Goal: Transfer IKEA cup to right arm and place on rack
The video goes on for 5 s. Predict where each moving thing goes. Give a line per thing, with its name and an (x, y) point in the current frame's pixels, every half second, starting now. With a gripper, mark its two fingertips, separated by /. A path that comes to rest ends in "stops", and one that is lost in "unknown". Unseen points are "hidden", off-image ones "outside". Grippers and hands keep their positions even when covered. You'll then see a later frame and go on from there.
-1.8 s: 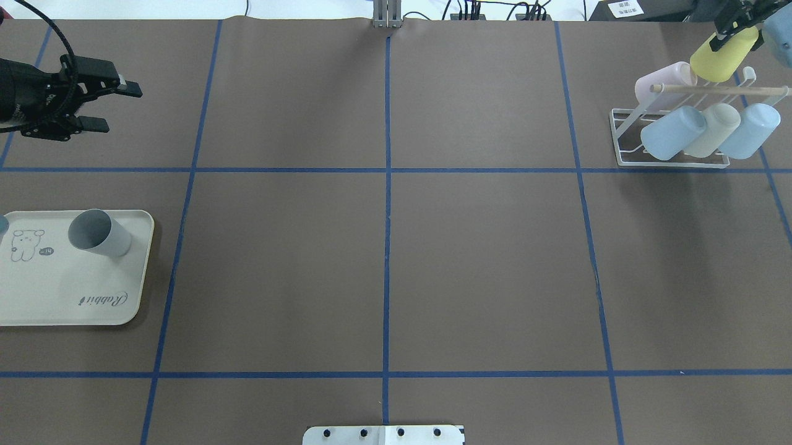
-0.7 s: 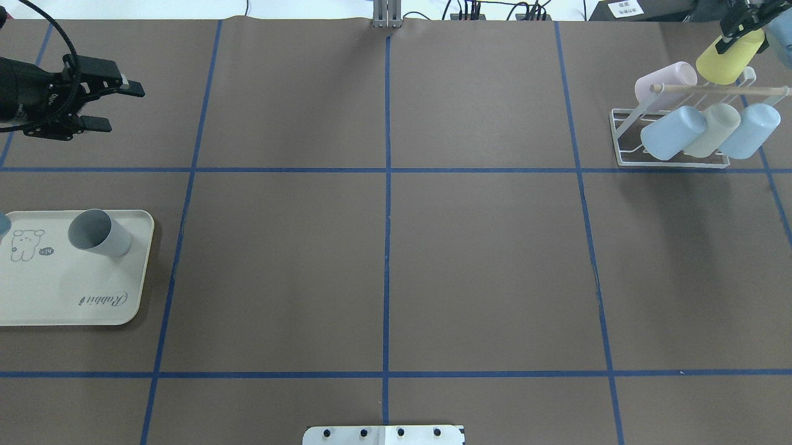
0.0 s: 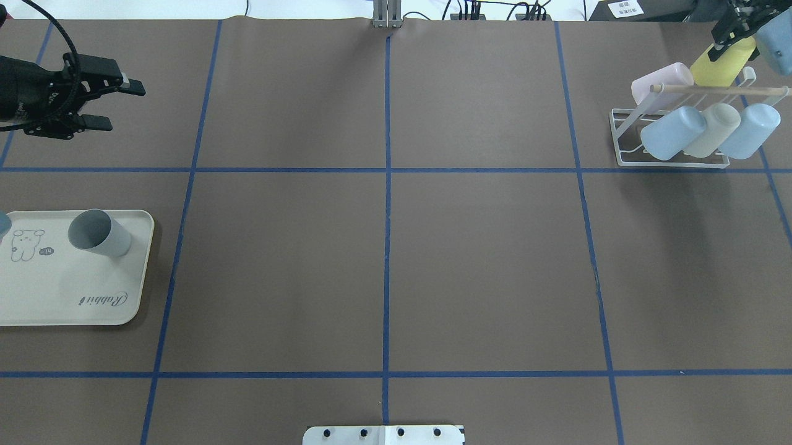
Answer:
yellow cup: (723, 61) (716, 67) (706, 84) stops
grey cup: (100, 234) (100, 234) (100, 234) (100, 234) (100, 234) (100, 234) (100, 234) (100, 234) (100, 234) (109, 232) (119, 208)
robot's left gripper: (113, 122)/(143, 90) (112, 122)/(143, 89) (112, 121)/(143, 88) (99, 118)/(133, 88) (7, 121)/(55, 110) outside/(36, 175) (24, 225)/(73, 220) (43, 232)/(87, 228) (54, 232)/(89, 229) (93, 238)/(97, 237) (102, 214)/(104, 214)
robot's right gripper: (712, 59)/(745, 58) (702, 64)/(734, 63) (696, 64)/(732, 62) (691, 51)/(735, 49) (693, 46)/(738, 43) (697, 51)/(742, 48) (697, 51)/(742, 47) (701, 56)/(745, 52) (702, 58)/(747, 54) (703, 60)/(747, 55) (699, 54)/(744, 50)

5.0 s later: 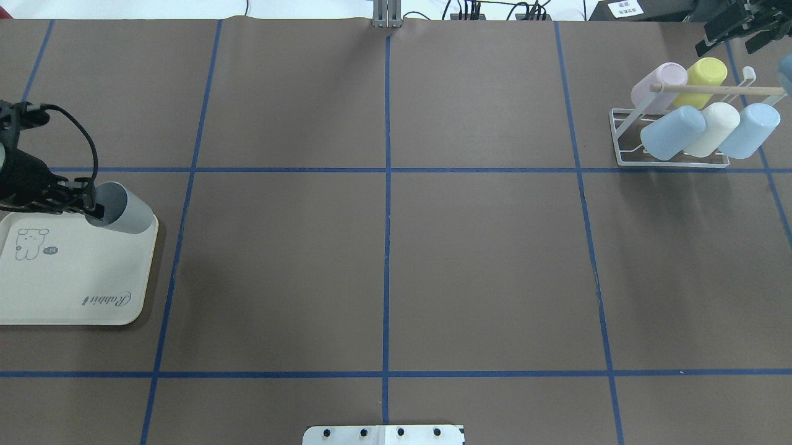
grey cup: (119, 208) (172, 154) (242, 120) (299, 120) (328, 103) (339, 72) (359, 63) (371, 69) (375, 73) (380, 79) (384, 86)
robot's left gripper: (102, 214)/(103, 214) (129, 159)/(130, 159) (225, 136)/(226, 134) (291, 155)/(292, 153) (315, 136)/(316, 134) (325, 106)/(325, 103) (349, 101)/(349, 98) (360, 110)/(360, 107) (363, 114)/(363, 111) (366, 117)/(366, 114) (371, 127)/(371, 124)
robot's right gripper: (698, 53)/(744, 50) (644, 63)/(689, 63) (544, 79)/(584, 90) (486, 86)/(513, 109) (451, 98)/(466, 130) (422, 87)/(424, 133) (413, 68)/(410, 120) (417, 70)/(410, 121) (407, 65)/(400, 118) (403, 61)/(395, 115) (402, 61)/(394, 112)

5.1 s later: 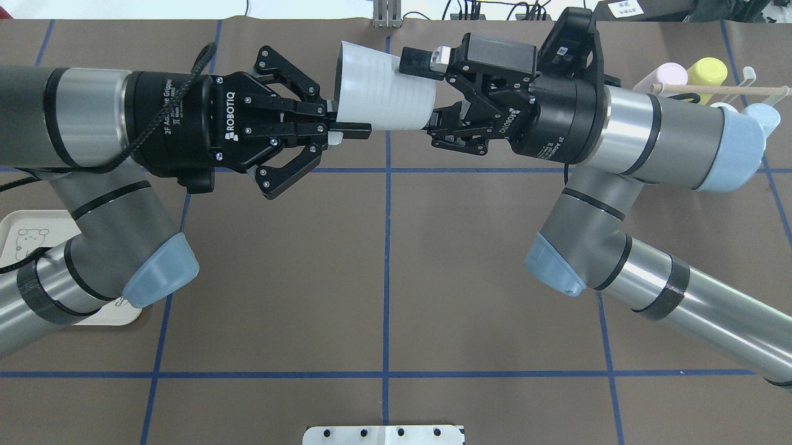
grey cup: (385, 88) (387, 88) (390, 89) (406, 89) (444, 80) (483, 70) (546, 55) (641, 35) (736, 15) (779, 46) (773, 38)
robot's left gripper: (371, 128)/(371, 125) (372, 129)/(372, 126) (370, 160)/(367, 102) (333, 167)/(332, 72) (244, 157)/(248, 75) (171, 117)/(184, 51) (103, 92)/(124, 43) (64, 79)/(94, 40) (39, 85)/(77, 56) (7, 95)/(53, 77) outside/(46, 83)
robot's right gripper: (402, 62)/(394, 111) (403, 69)/(395, 108) (406, 71)/(398, 109) (421, 76)/(410, 113) (447, 82)/(442, 111) (472, 79)/(482, 98) (550, 21)/(568, 36) outside outside (783, 32)/outside (770, 23)/outside

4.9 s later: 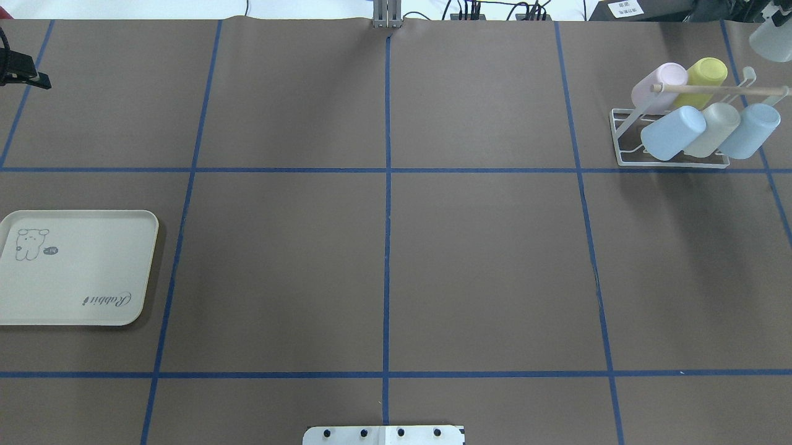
grey cup: (776, 36) (765, 45) (757, 51) (753, 57) (748, 67) (743, 77) (739, 85) stops
robot's left gripper: outside/(46, 83) outside/(45, 83) outside/(44, 83) outside/(44, 83) outside/(44, 82) outside/(45, 81) outside/(42, 84) outside/(0, 118) outside outside outside
robot's right gripper: (775, 23)/outside (758, 34)/outside (749, 39)/(783, 32) (743, 46)/(776, 38) (736, 53)/(769, 45) (733, 57)/(768, 49) (729, 53)/(774, 41) (763, 57)/outside outside outside outside

